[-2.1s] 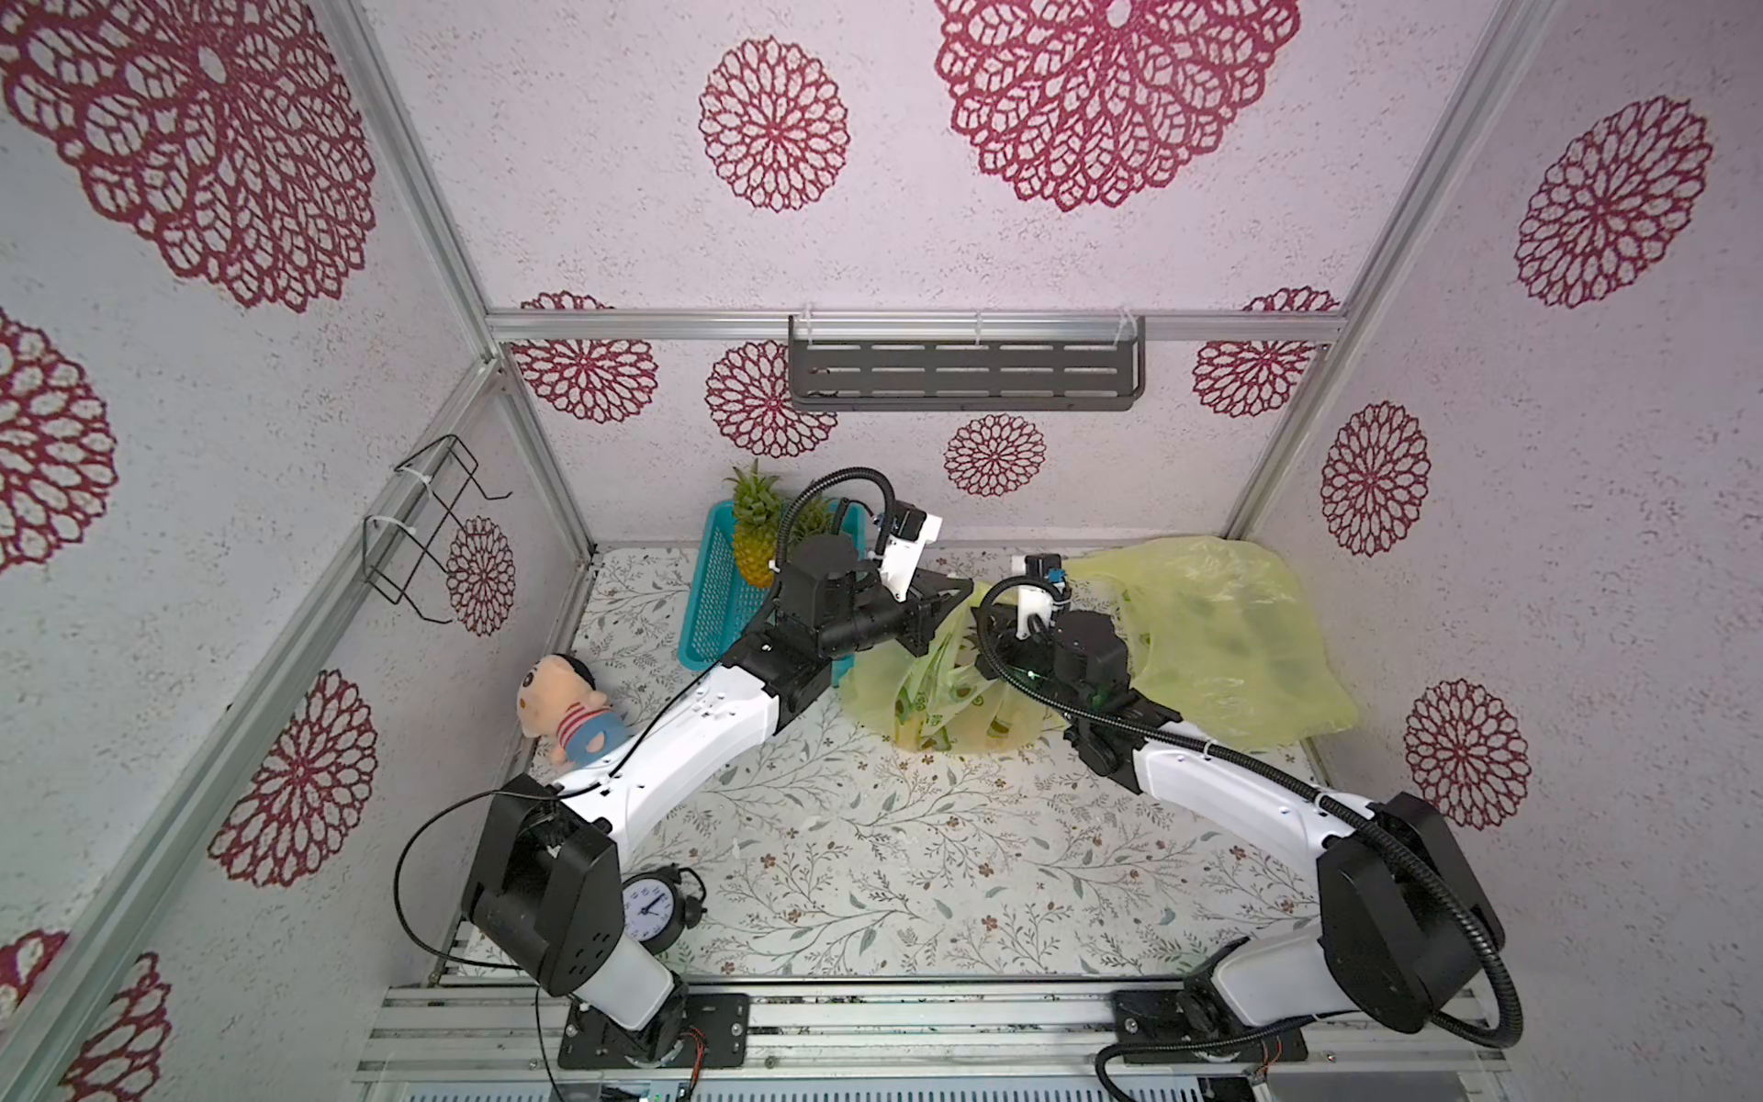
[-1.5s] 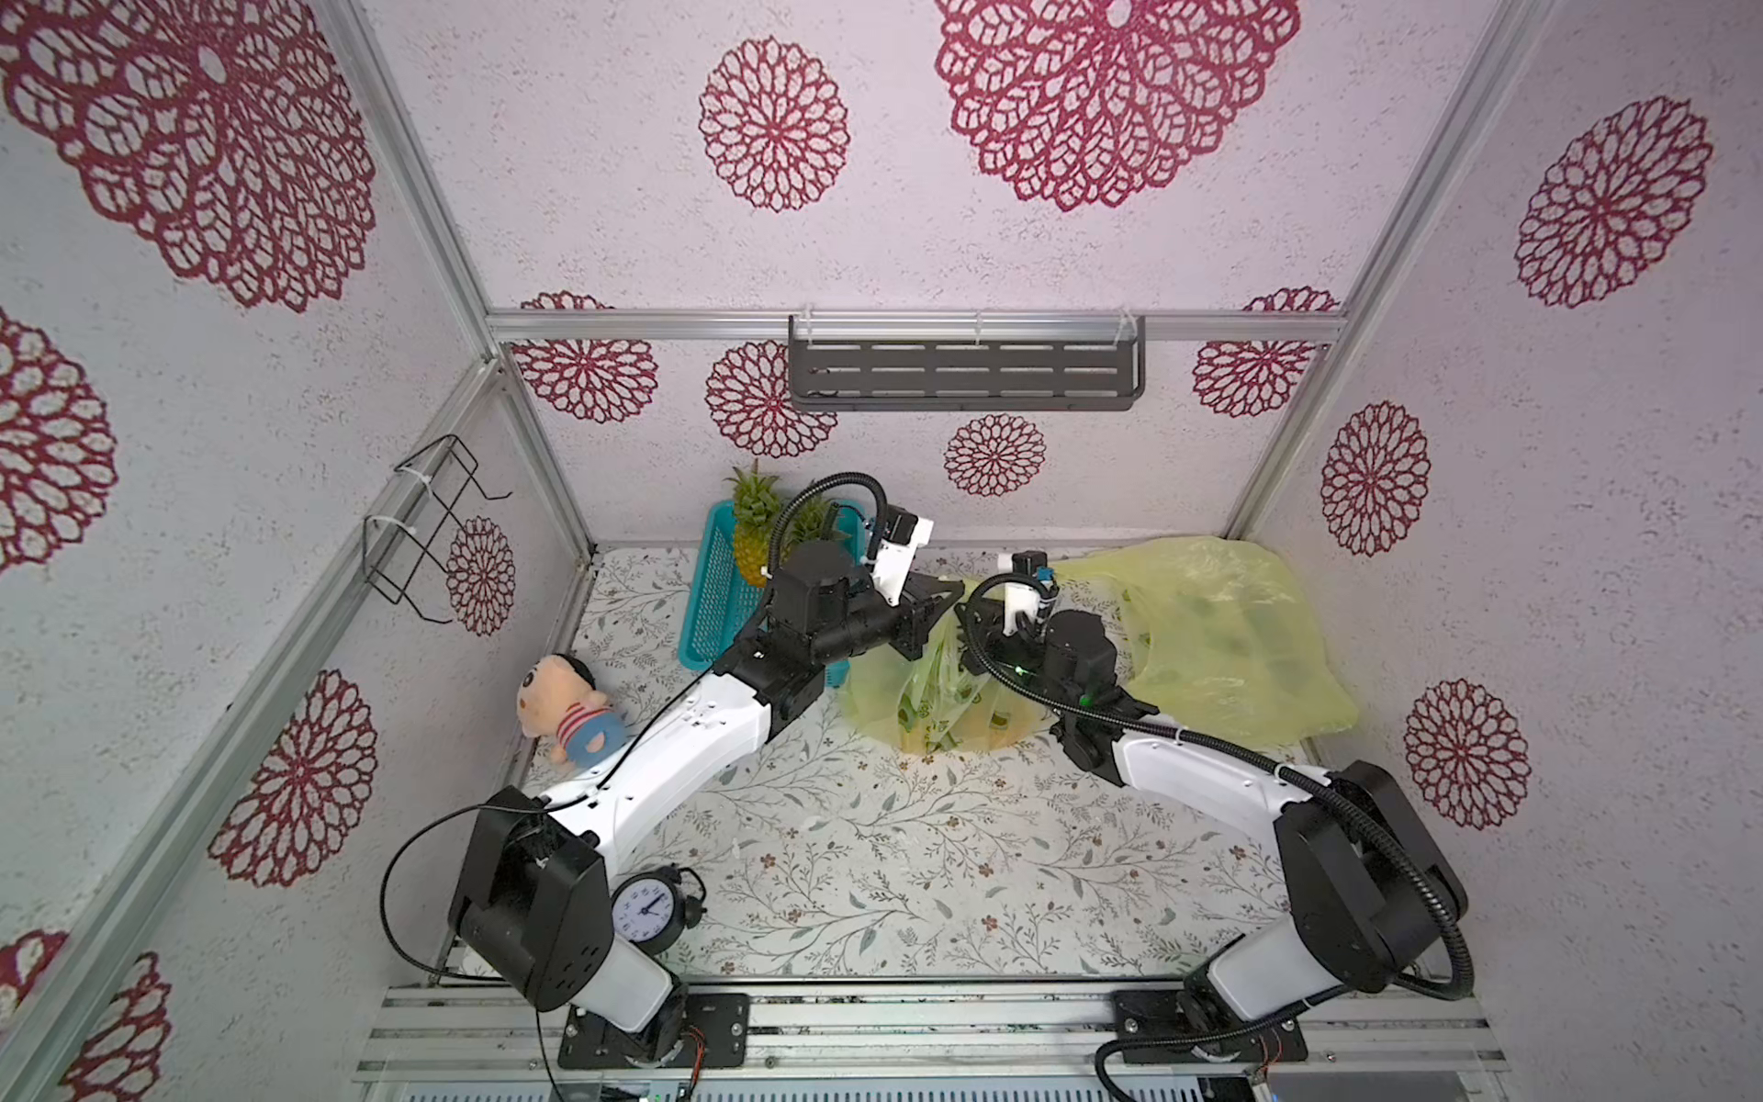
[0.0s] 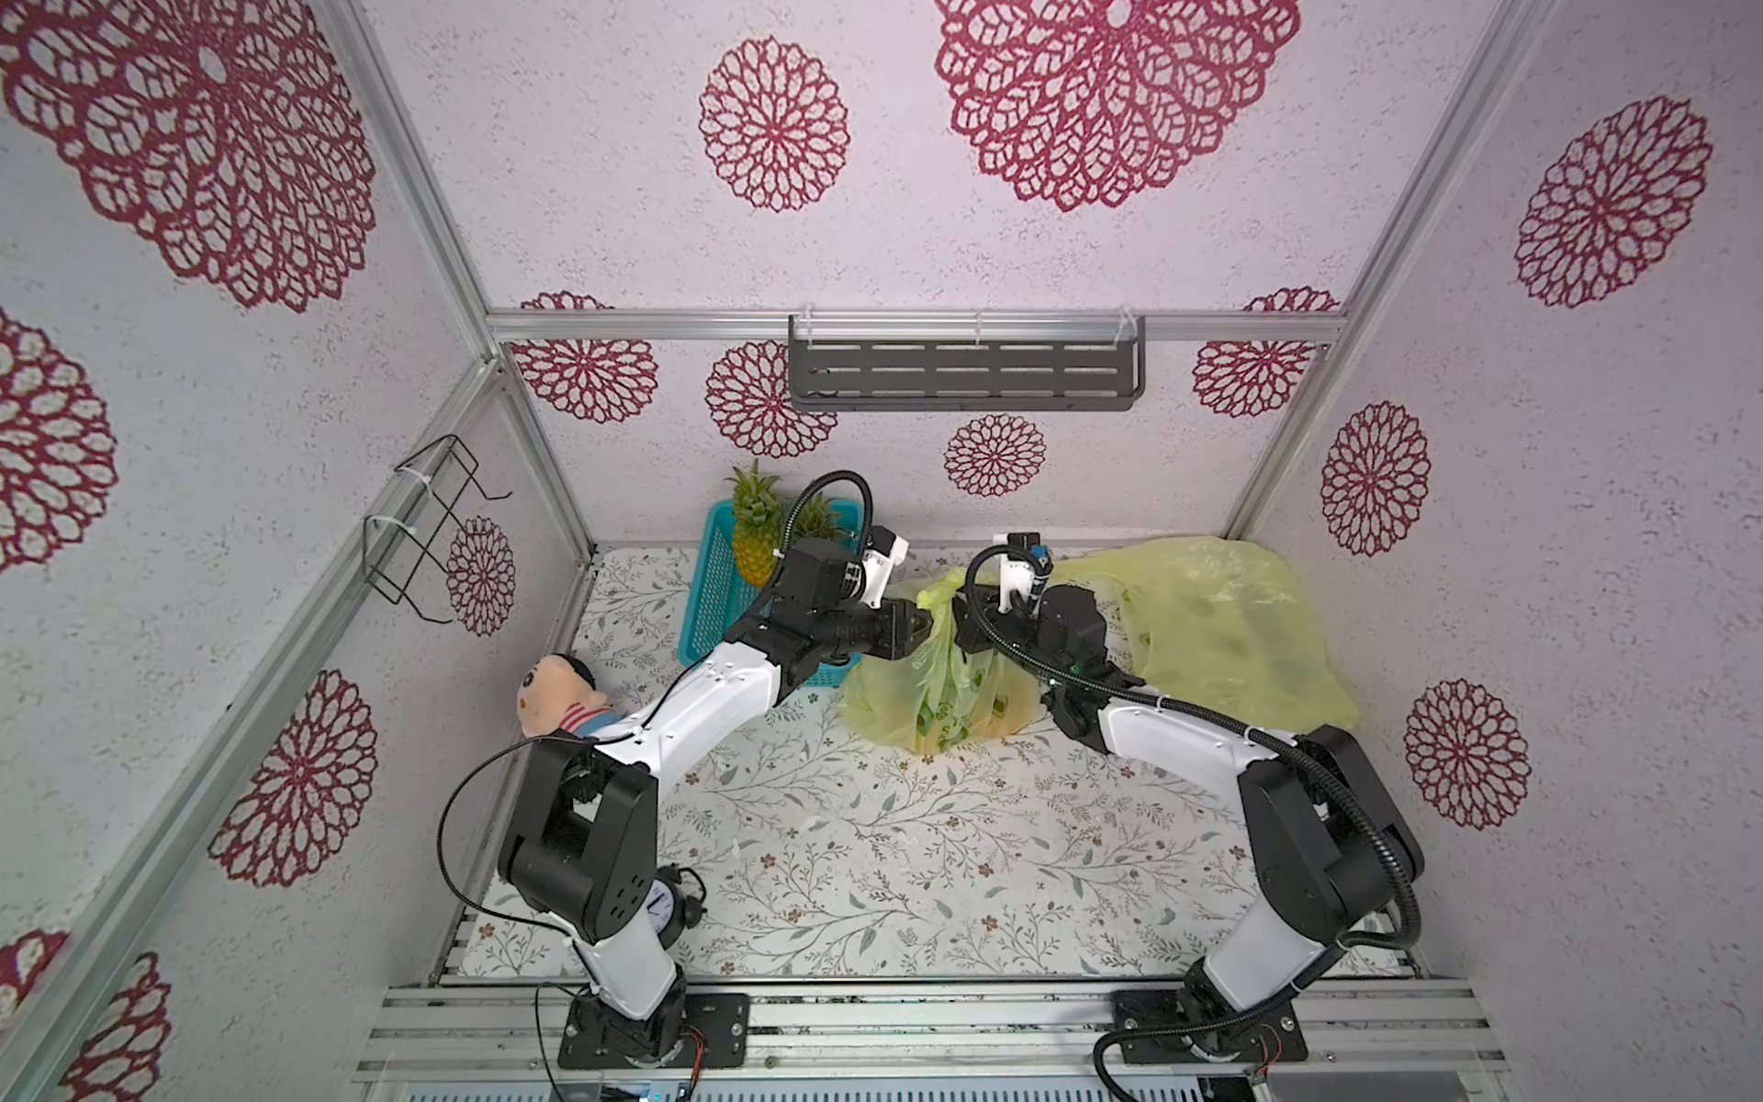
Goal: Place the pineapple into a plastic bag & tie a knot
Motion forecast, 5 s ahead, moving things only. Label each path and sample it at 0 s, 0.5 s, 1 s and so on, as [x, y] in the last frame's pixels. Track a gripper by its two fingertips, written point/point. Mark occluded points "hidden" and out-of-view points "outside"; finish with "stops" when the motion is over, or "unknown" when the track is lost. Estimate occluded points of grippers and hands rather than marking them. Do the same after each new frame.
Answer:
robot's left gripper: [927, 622]/[942, 624] [939, 632]/[952, 636] [919, 627]/[939, 638] [895, 591]/[907, 594] [952, 638]/[956, 640] [953, 644]/[956, 646] [941, 645]/[950, 651] [906, 623]/[929, 636] [871, 603]/[895, 606] [885, 604]/[902, 596] [894, 598]/[908, 591]
robot's right gripper: [943, 585]/[945, 585] [931, 585]/[932, 585] [931, 589]/[932, 588] [931, 589]/[932, 589] [931, 601]/[932, 601] [919, 602]/[919, 602] [916, 593]/[916, 593] [915, 594]/[915, 593] [904, 605]/[904, 605] stops

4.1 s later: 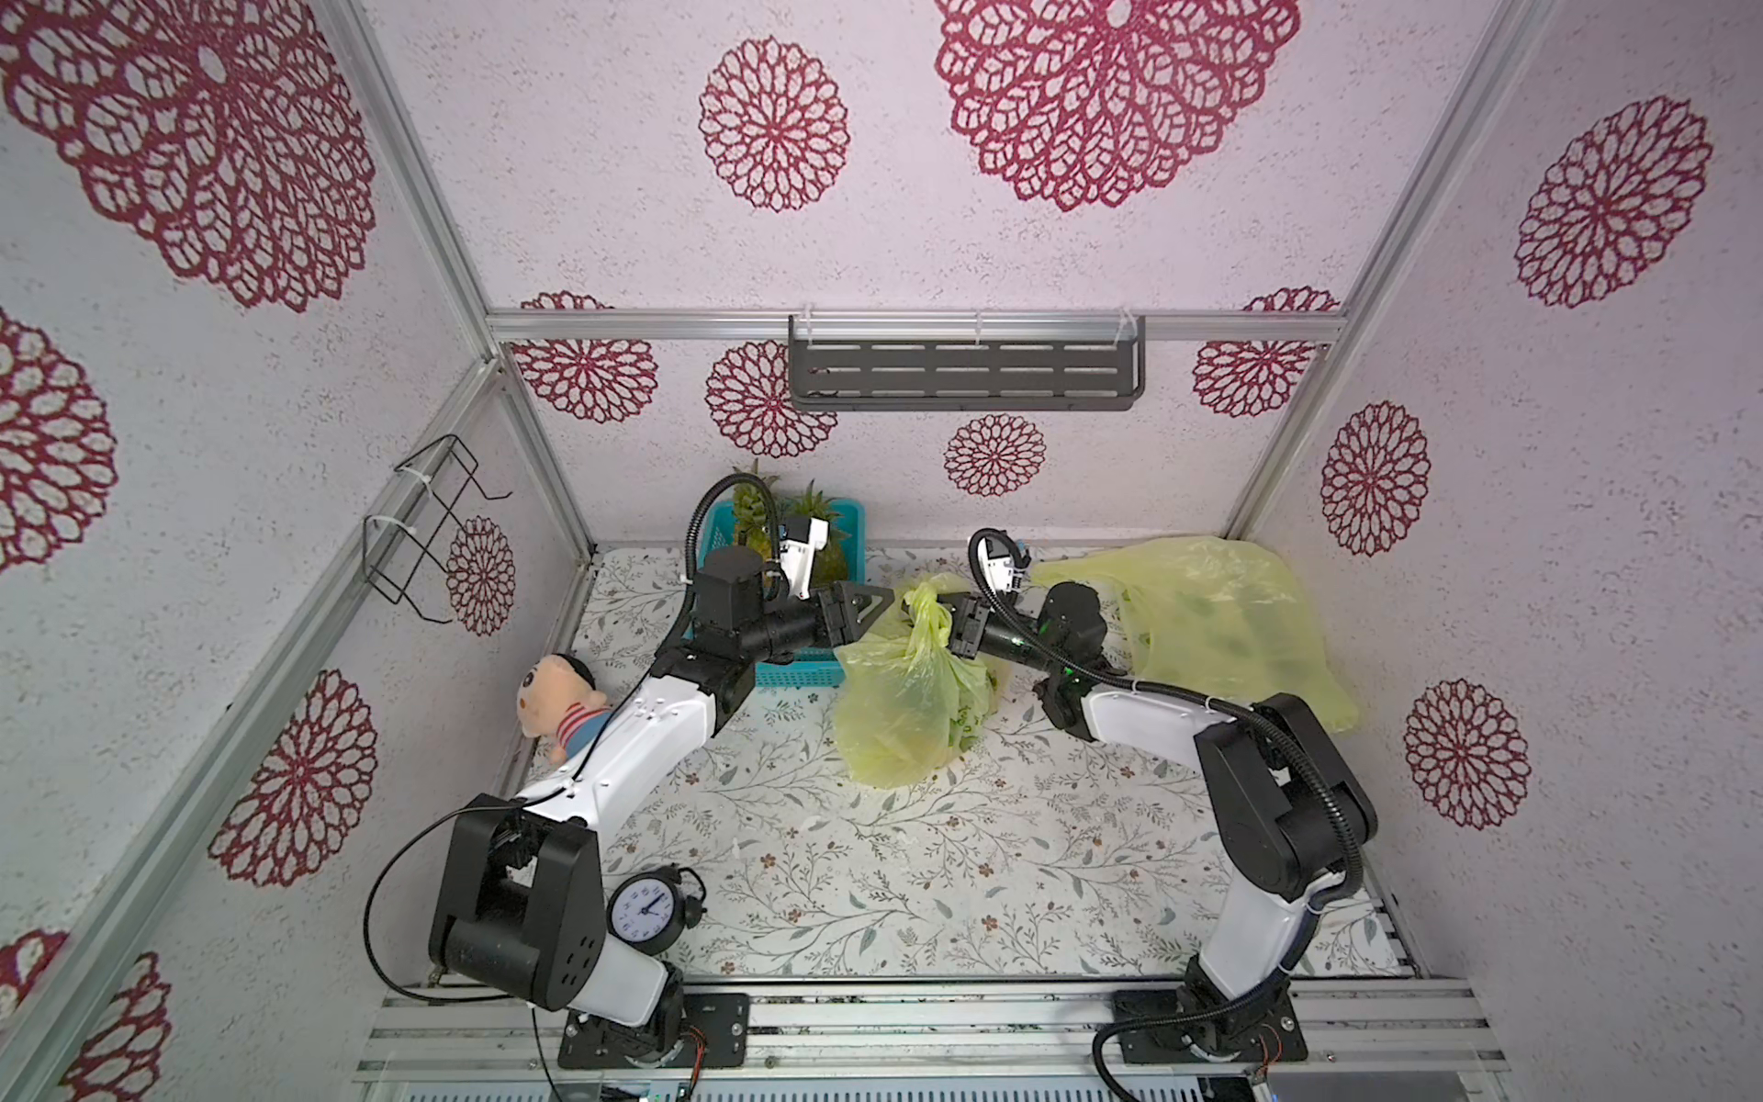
robot's right gripper: [902, 605]/[902, 605] [898, 606]/[898, 606] [894, 611]/[894, 611] [893, 610]/[893, 610] [893, 609]/[894, 609] [893, 611]/[893, 611] [890, 608]/[890, 608] [921, 614]/[931, 611] [951, 608]/[979, 600] [910, 620]/[940, 607] [935, 626]/[937, 625]

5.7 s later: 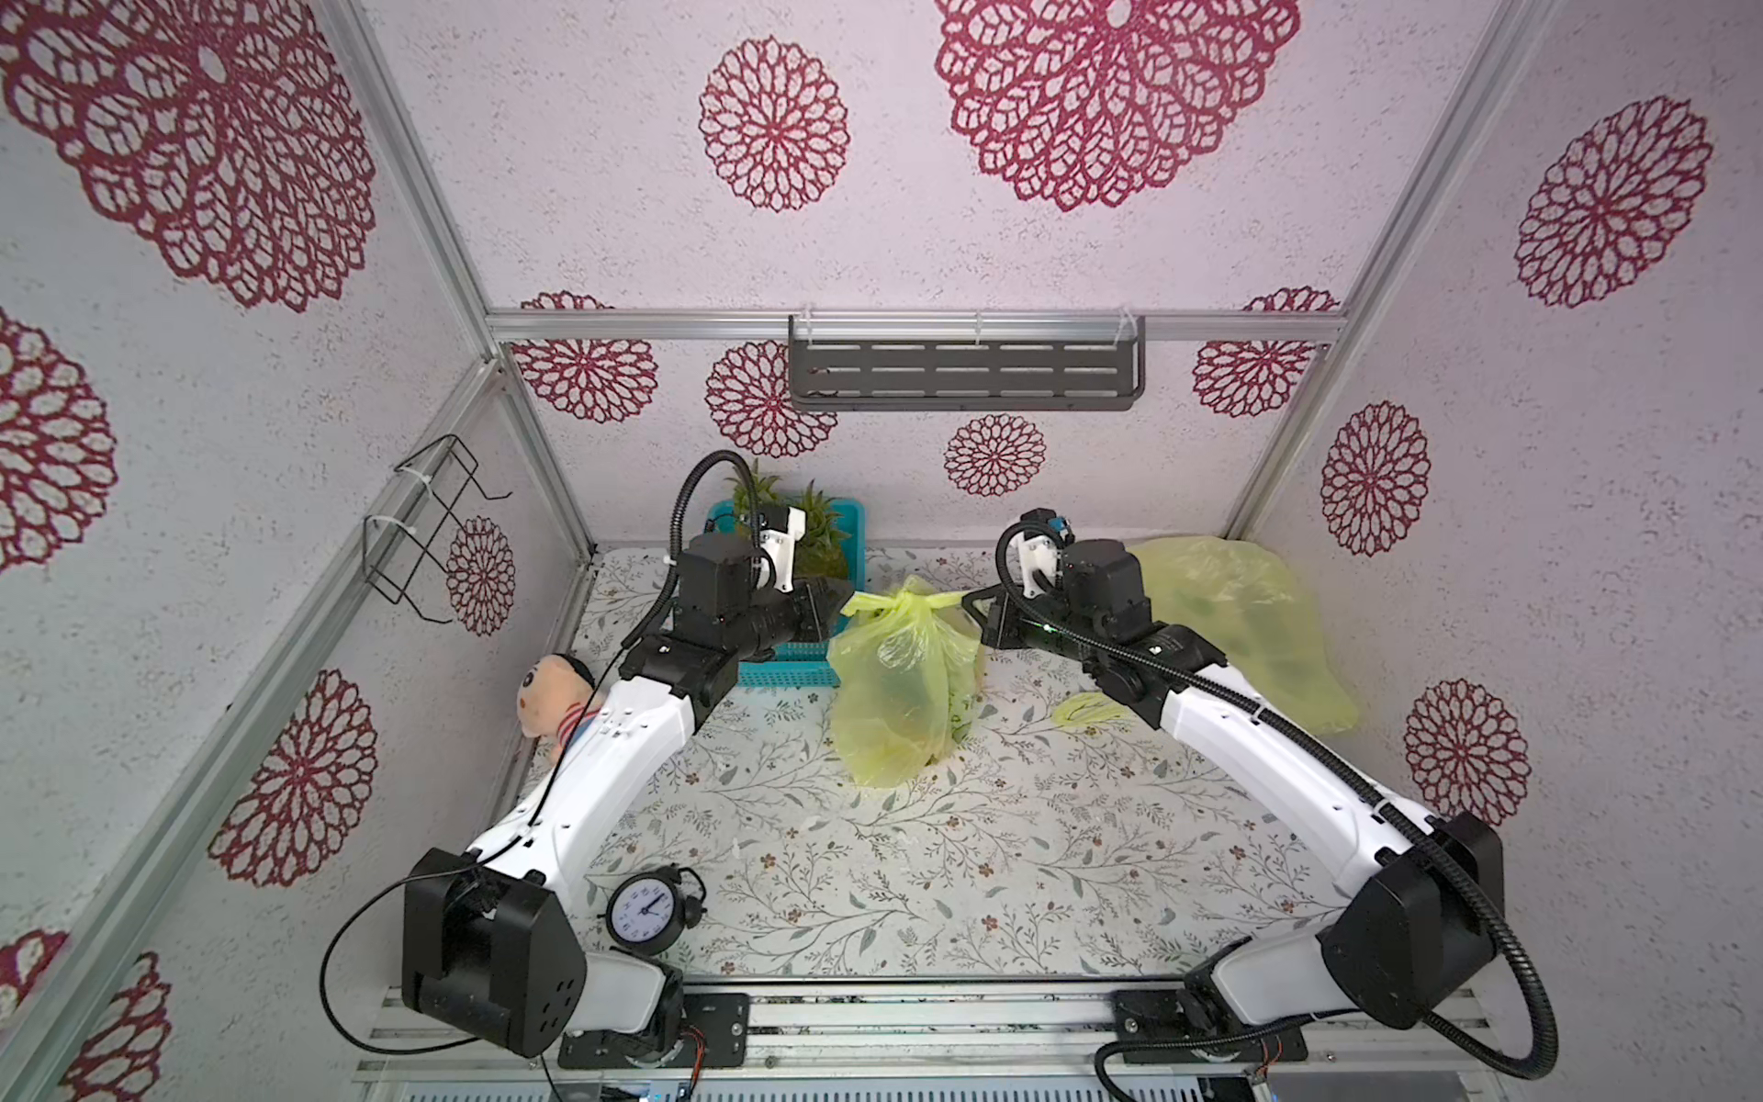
filled yellow plastic bag: [904, 678] [906, 678] [920, 700] [924, 700] [928, 700] [925, 700] [920, 695] [916, 700] [917, 719] [942, 639] [926, 562]
robot's left gripper: [844, 587]/[846, 587] [851, 576]/[852, 576] [820, 660]/[822, 660] [801, 611]/[802, 611] [799, 640]/[801, 639] [806, 628]/[835, 608] [827, 631]/[828, 630] [814, 599]/[816, 599] [811, 675]/[813, 675] [833, 541]/[834, 541] [862, 455]/[863, 455]
robot's right gripper: [967, 600]/[969, 600] [981, 589]/[983, 589] [1019, 660]/[1021, 661] [1024, 615]/[1026, 615] [1013, 635]/[1015, 635] [989, 641]/[991, 641] [991, 637]/[993, 637] [1003, 606]/[1005, 607] [1018, 666]/[1019, 667] [1048, 561]/[1050, 562] [1031, 511]/[1033, 512]

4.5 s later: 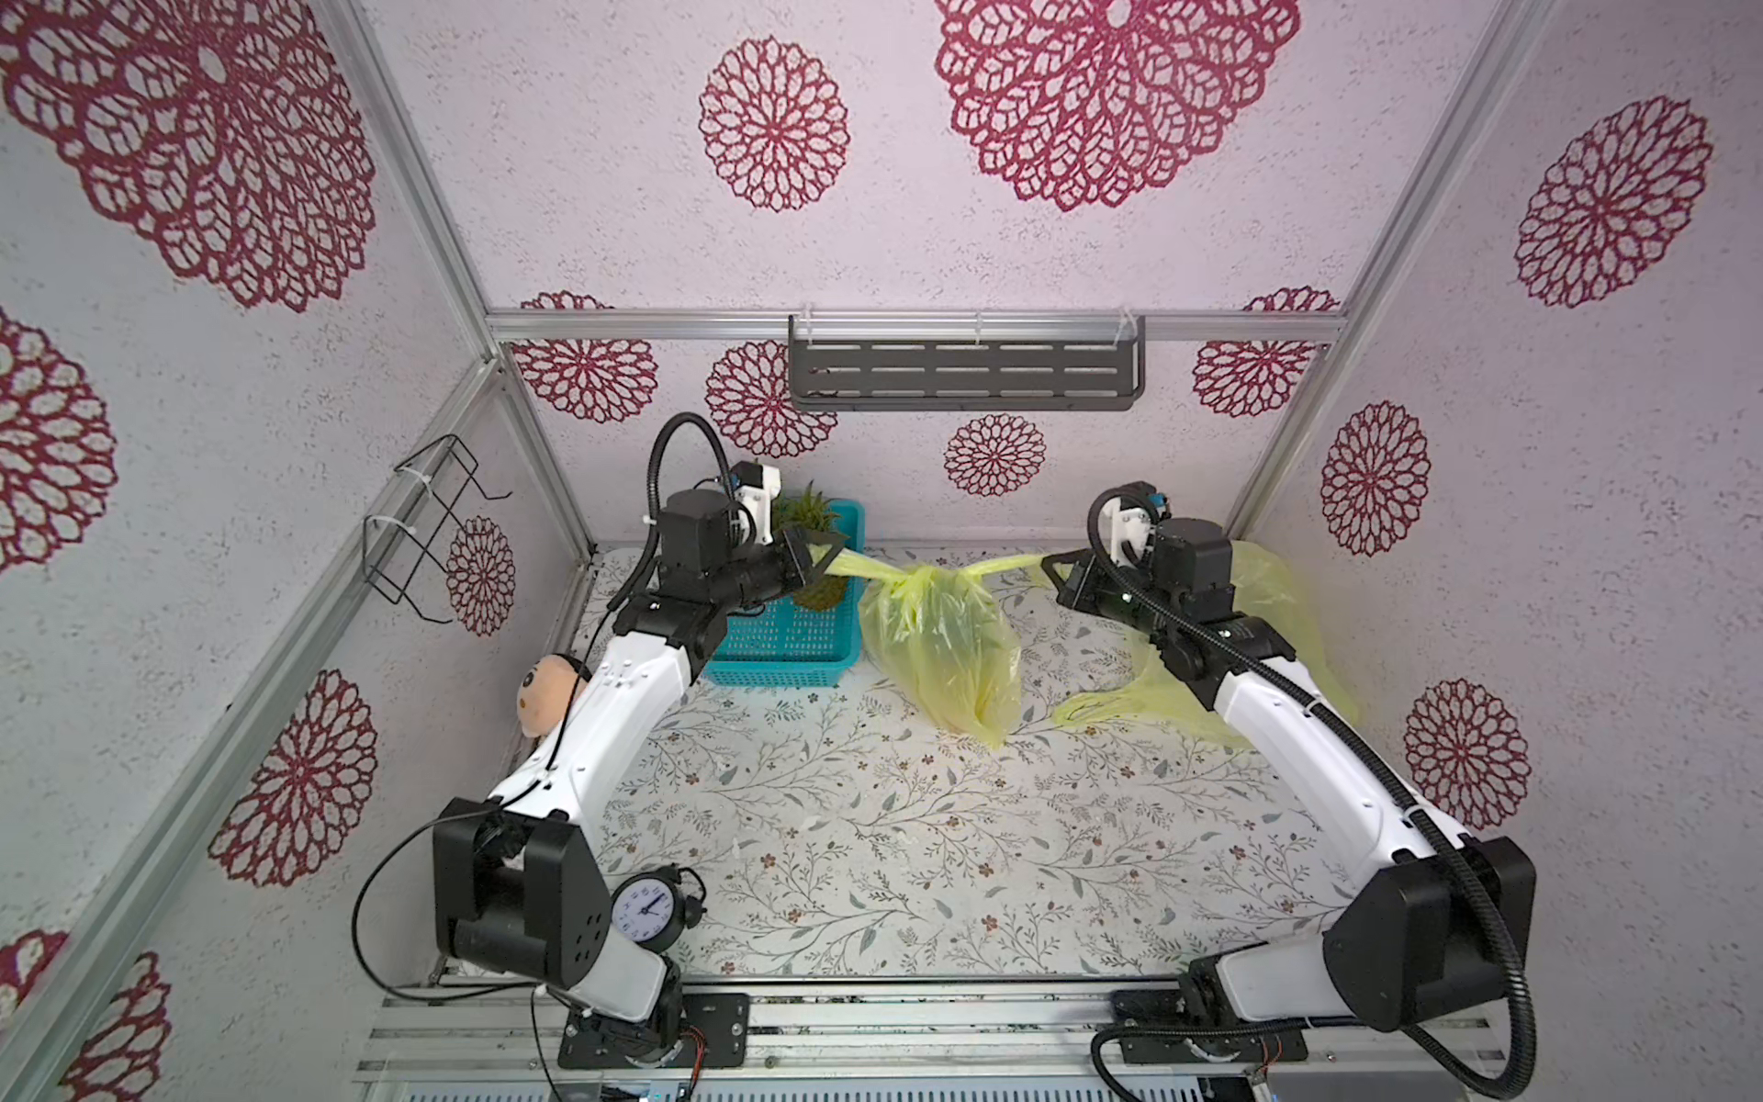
filled yellow plastic bag: [942, 639] [926, 562] stops
large loose yellow plastic bag: [1212, 636] [1212, 636] [1212, 636] [1212, 636] [1212, 636] [1210, 634] [1204, 627] [1198, 620] [1182, 628] [1140, 695] [1138, 742]
robot's left gripper: [833, 541]/[834, 541] [862, 455]/[863, 455] [851, 438]/[855, 436] [783, 485]/[818, 467] [704, 577]/[765, 552] [679, 624]/[746, 601] [688, 620]/[754, 599] [697, 625]/[762, 605] [704, 635]/[767, 615] [745, 644]/[804, 626] [762, 647]/[822, 630]
robot's right gripper: [1048, 561]/[1050, 562] [1031, 511]/[1033, 512] [1014, 489]/[1015, 490] [1035, 526]/[1070, 543] [1107, 626]/[1155, 647] [1134, 635]/[1180, 647] [1117, 625]/[1170, 628] [1133, 605]/[1180, 603] [1158, 622]/[1160, 622] [1105, 671]/[1108, 672] [1058, 719]/[1094, 715]

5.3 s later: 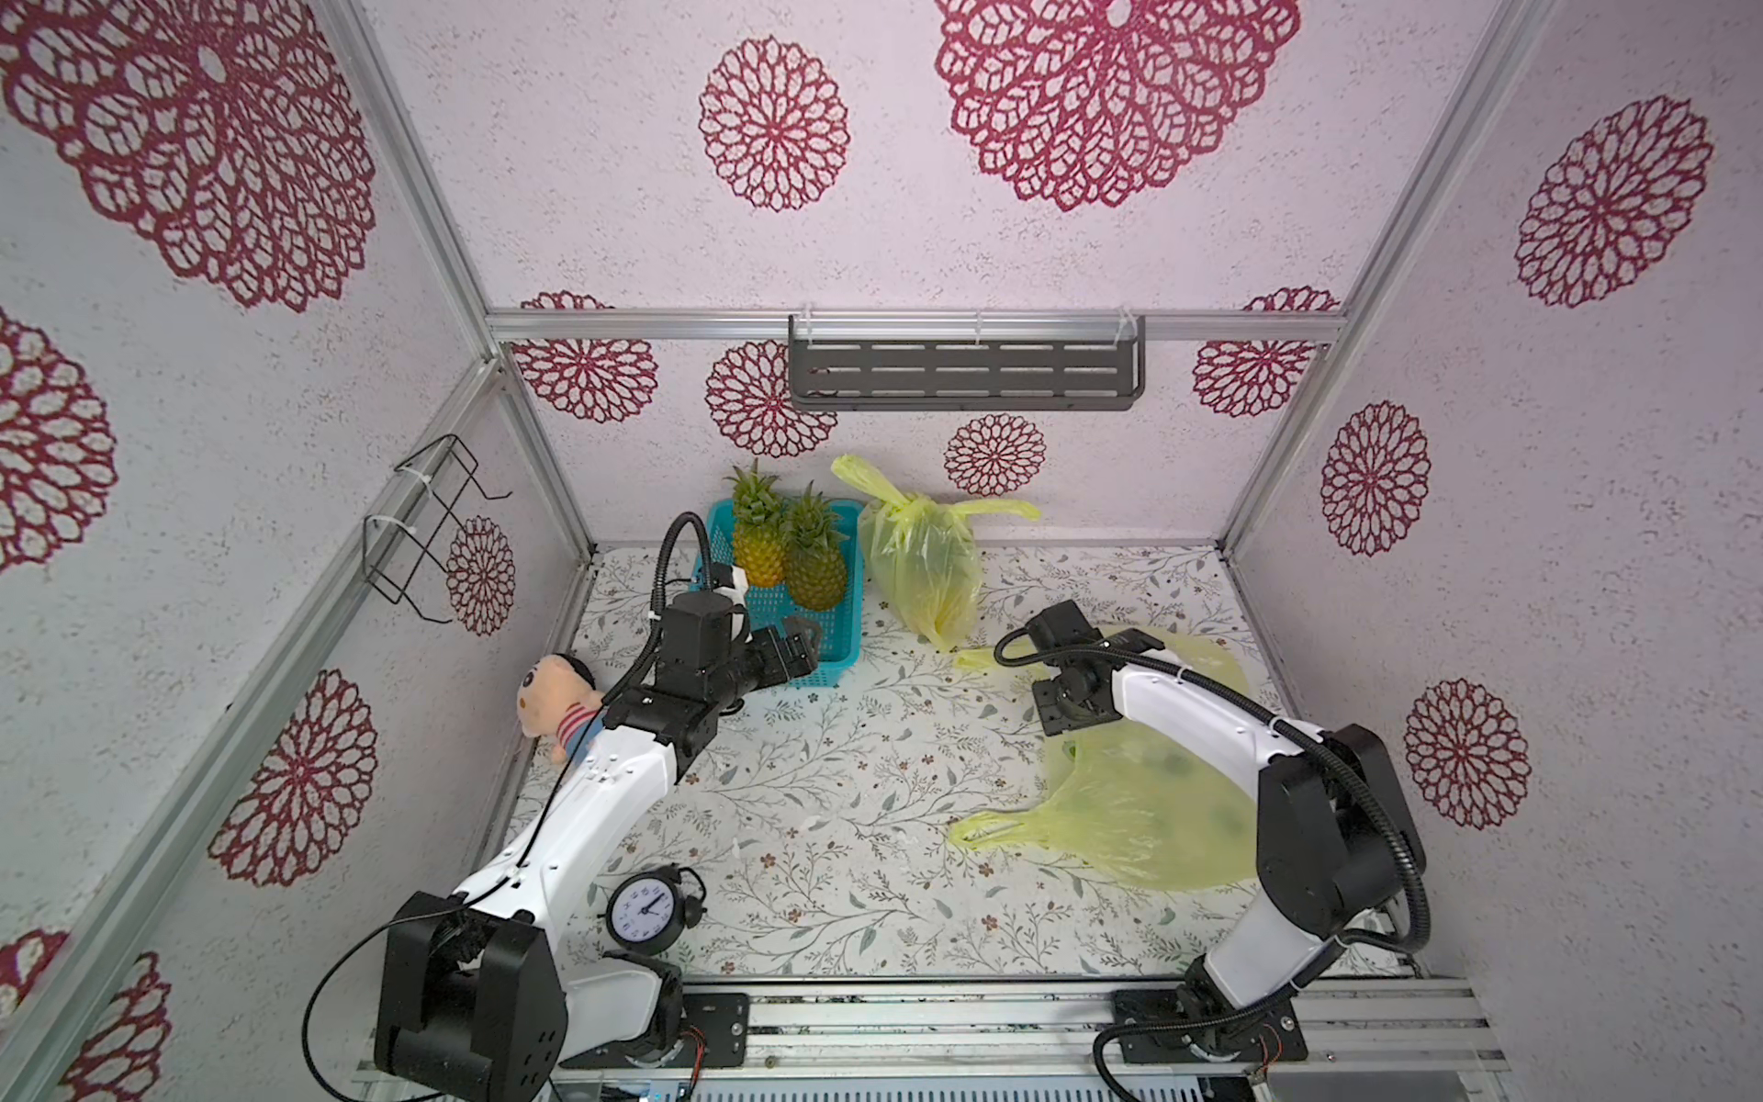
large loose yellow plastic bag: [1138, 769] [1132, 763] [1143, 738] [1126, 731] [1119, 732] [1113, 729] [1108, 725] [1102, 722] [1081, 717] [1048, 721] [1026, 708]
greenish pineapple: [815, 557] [815, 557] [815, 557] [815, 557] [815, 557] [814, 557] [812, 560] [810, 562] [927, 590] [965, 604] [957, 625]
robot's left gripper: [760, 647]/[819, 630] [758, 646]/[818, 630] [744, 609]/[802, 588] [752, 545]/[808, 525] [780, 524]/[826, 507] [808, 500]/[809, 499] [785, 516]/[788, 515] [801, 509]/[804, 509] [913, 547]/[914, 547] [952, 546]/[953, 547] [944, 585]/[946, 586]
robot's right gripper: [1054, 716]/[1092, 708] [1076, 720]/[1079, 720] [1109, 691]/[1111, 691] [1096, 689]/[1098, 689] [1083, 690]/[1085, 690] [1078, 687]/[1080, 687] [1084, 676]/[1086, 677] [1061, 671]/[1063, 671] [1036, 665]/[1037, 666] [1016, 651]/[1017, 652] [1026, 620]/[1027, 621]

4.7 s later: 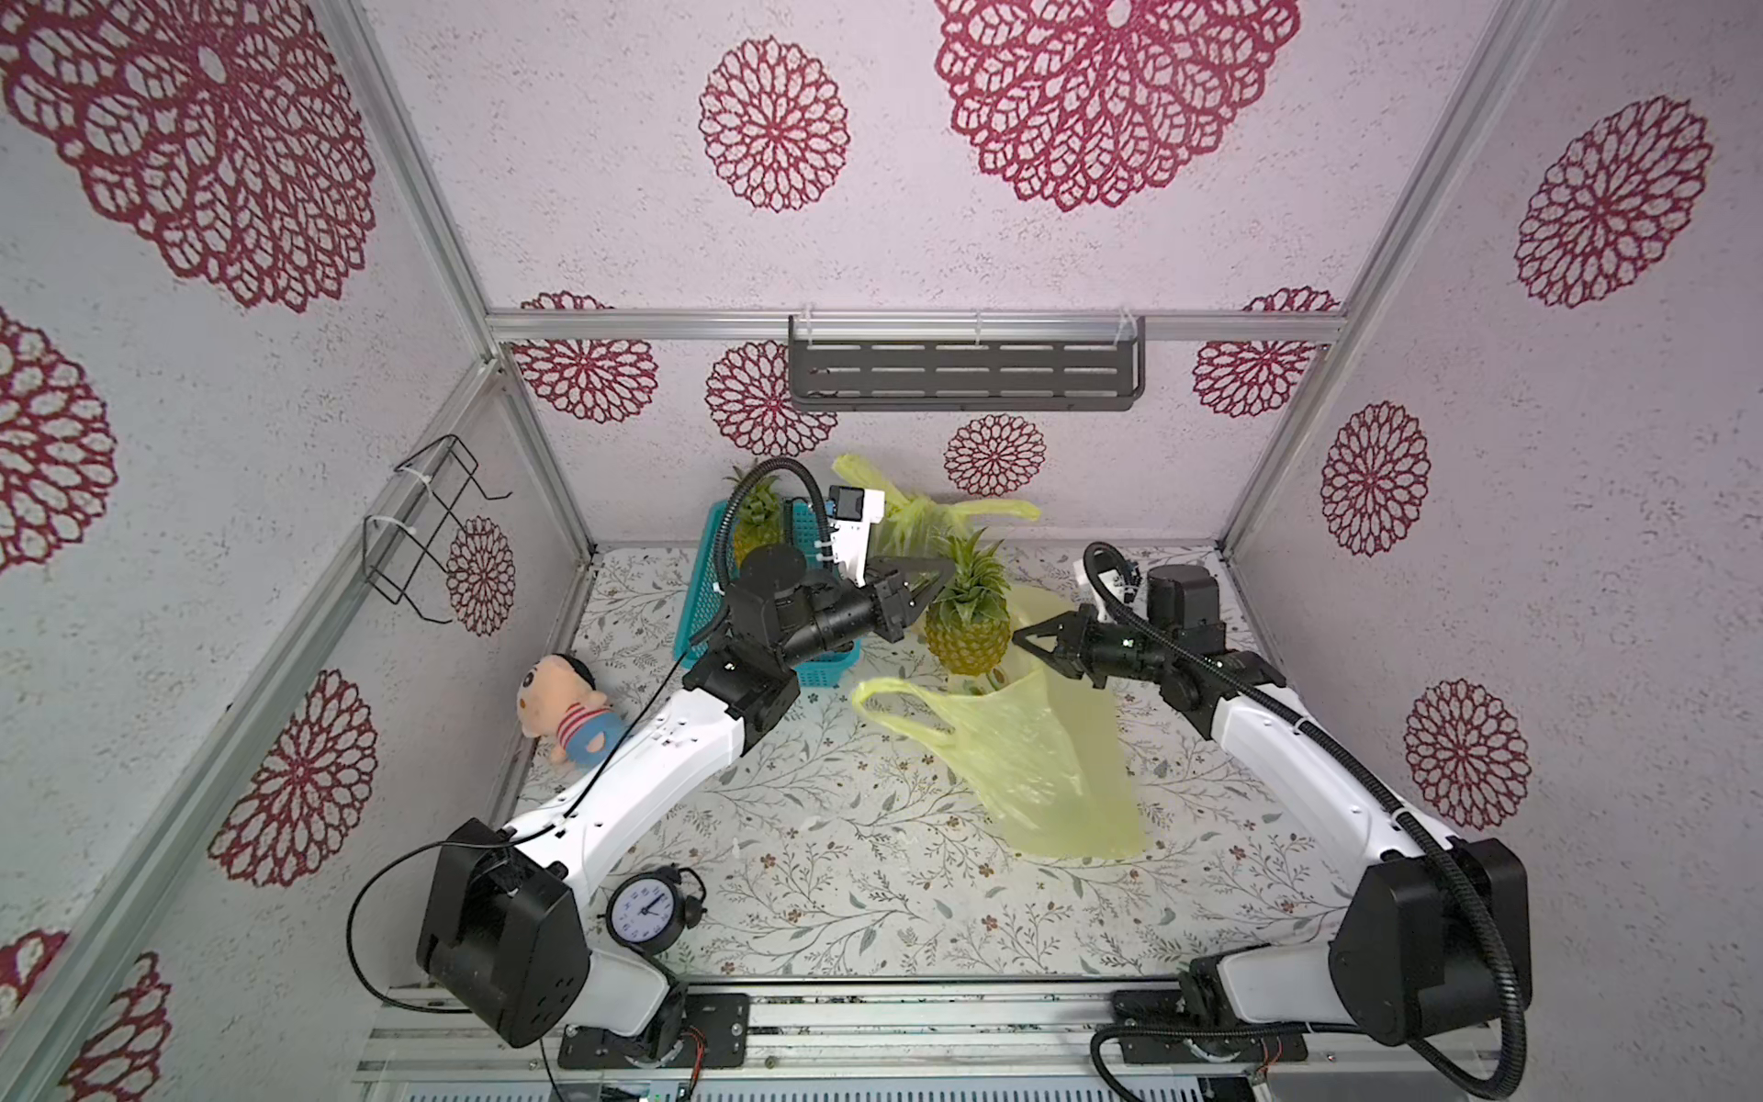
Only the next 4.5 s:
greenish pineapple: [967, 612] [950, 634] [964, 632] [950, 651] stops
robot's left gripper: [950, 563]/[951, 564] [938, 589]/[940, 590] [959, 565]/[961, 566] [937, 624]/[949, 627] [820, 557]/[882, 557] [709, 550]/[768, 529] [723, 511]/[778, 496] [729, 479]/[773, 469] [744, 475]/[749, 474] [720, 445]/[726, 444]
robot's right gripper: [1015, 637]/[1016, 638] [1027, 620]/[1028, 621] [1020, 631]/[1021, 632] [1013, 652]/[1014, 653] [1014, 666]/[1015, 667] [999, 662]/[1001, 663] [994, 666]/[995, 667] stops

